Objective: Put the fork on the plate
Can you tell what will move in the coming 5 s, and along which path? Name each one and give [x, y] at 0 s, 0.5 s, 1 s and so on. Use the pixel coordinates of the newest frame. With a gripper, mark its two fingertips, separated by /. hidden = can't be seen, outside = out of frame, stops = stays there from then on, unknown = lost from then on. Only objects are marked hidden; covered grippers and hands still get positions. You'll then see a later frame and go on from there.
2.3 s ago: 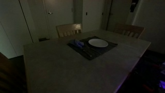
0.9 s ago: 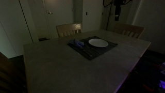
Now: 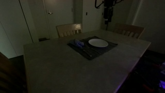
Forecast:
gripper: [109, 22]/[106, 24] [103, 29]/[99, 32] [103, 31]/[98, 34] [100, 36]/[95, 39] [97, 40]/[91, 42] [96, 44]/[89, 46] [95, 48]/[88, 50] [95, 50]/[88, 51] [94, 49]/[88, 50] [93, 49]/[90, 50] [93, 49]/[90, 50]

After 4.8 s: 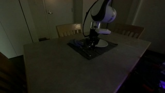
metal fork: [92, 49] [92, 49] [91, 48] [93, 46] [95, 43] [99, 42] [98, 43] [98, 43] stops
gripper: [93, 49]/[90, 50] [92, 49]/[92, 49] [92, 49]/[91, 49] [91, 46]/[90, 46] [94, 43]/[94, 43] [98, 42]/[98, 42] [98, 43]/[97, 43] [97, 43]/[97, 43] [97, 43]/[97, 44] [98, 44]/[97, 44] [99, 45]/[98, 46]

